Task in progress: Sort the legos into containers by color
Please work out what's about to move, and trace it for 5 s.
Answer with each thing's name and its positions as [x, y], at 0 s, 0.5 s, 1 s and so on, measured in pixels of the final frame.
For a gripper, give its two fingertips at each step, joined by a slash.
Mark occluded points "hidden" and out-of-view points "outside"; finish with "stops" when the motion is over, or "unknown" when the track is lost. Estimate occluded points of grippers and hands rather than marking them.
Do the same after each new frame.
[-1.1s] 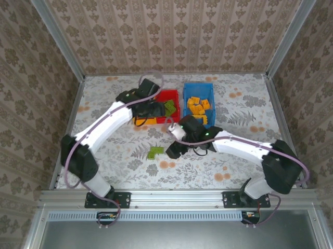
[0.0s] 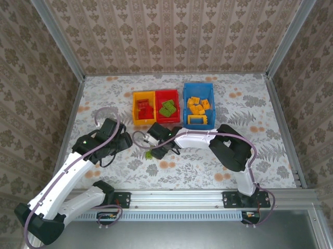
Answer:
small green lego brick: [149, 155] [147, 155] [147, 155] [147, 155] [147, 155] [147, 155] hidden hidden hidden [164, 108] [164, 108]
robot's left gripper: [114, 145]/[127, 140] [118, 143]/[130, 138] [140, 130]/[152, 128] [141, 129]/[154, 128] [139, 152]/[154, 151] [145, 156]/[151, 156] [160, 119]/[166, 119] [160, 109]/[171, 109] [148, 105]/[167, 103] [109, 127]/[128, 122] [87, 141]/[106, 136]
robot's right gripper: [156, 154]/[161, 145] [157, 149]/[160, 145] [165, 112]/[170, 110] [164, 112]/[173, 110] [173, 127]/[183, 123] [179, 144]/[188, 140] [182, 129]/[191, 126] [186, 114]/[197, 114] [195, 114]/[211, 115] [210, 119]/[228, 120] [234, 128]/[253, 131]

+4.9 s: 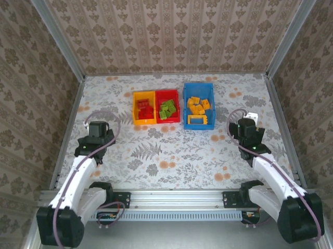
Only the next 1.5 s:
robot's left gripper: [86, 140]/[106, 135] [95, 127]/[113, 125] [99, 121]/[117, 120] [99, 120]/[117, 119]
robot's right gripper: [235, 124]/[255, 128] [227, 117]/[246, 118] [227, 115]/[245, 117] [227, 114]/[245, 115]

